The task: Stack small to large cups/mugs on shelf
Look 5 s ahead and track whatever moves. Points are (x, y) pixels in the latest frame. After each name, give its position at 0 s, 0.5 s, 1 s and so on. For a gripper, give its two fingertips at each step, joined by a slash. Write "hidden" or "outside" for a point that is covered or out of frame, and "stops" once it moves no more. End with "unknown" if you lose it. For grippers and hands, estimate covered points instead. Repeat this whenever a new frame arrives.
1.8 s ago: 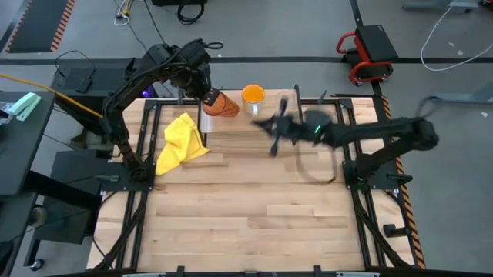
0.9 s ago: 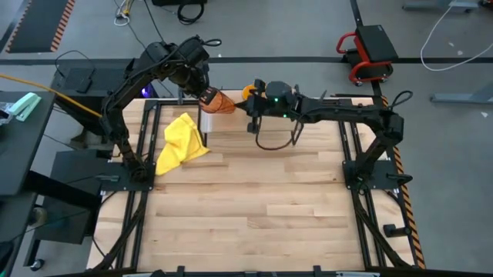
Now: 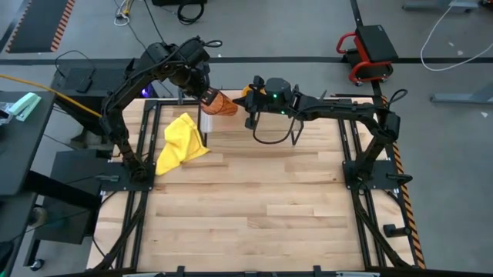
robot's left gripper: (205, 97)/(205, 97) (205, 97)/(206, 98) (207, 98)/(207, 99) (207, 98)/(208, 99) (205, 97)/(207, 99) (203, 94)/(207, 97) (205, 92)/(208, 94) (209, 89)/(211, 91) (208, 87)/(211, 89) (202, 81)/(205, 84) (185, 85)/(188, 87)
robot's right gripper: (233, 102)/(233, 102) (231, 105)/(231, 105) (231, 107)/(231, 106) (231, 108)/(231, 108) (231, 109)/(231, 109) (229, 114)/(229, 114) (226, 117)/(226, 117) (225, 113)/(225, 113) (227, 108)/(227, 107) (228, 108)/(228, 108) (244, 115)/(244, 114)

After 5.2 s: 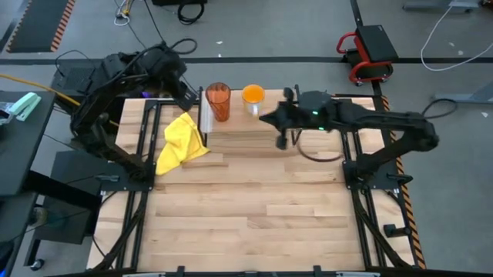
robot's left gripper: (186, 88)/(189, 90) (199, 115)/(201, 118) (204, 132)/(206, 136) (206, 148)/(207, 152) (205, 171)/(205, 175) (192, 162)/(192, 166) (189, 162)/(188, 167) (189, 162)/(188, 167) (194, 167)/(193, 171) stops
robot's right gripper: (257, 118)/(257, 118) (283, 147)/(283, 147) (289, 168)/(289, 168) (293, 185)/(292, 185) (306, 211)/(306, 211) (305, 181)/(305, 181) (342, 165)/(342, 164) (362, 165)/(361, 165) (351, 178)/(351, 178) (339, 178)/(339, 177) (328, 174)/(327, 173)

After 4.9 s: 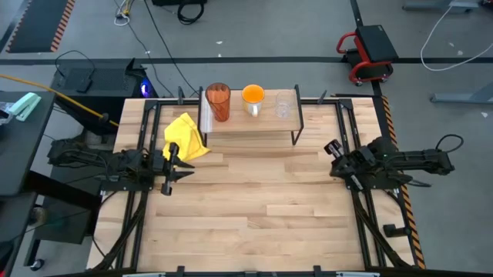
robot's right gripper: (331, 176)/(331, 175) (330, 174)/(330, 174) (320, 179)/(320, 179) (314, 183)/(314, 183) stops

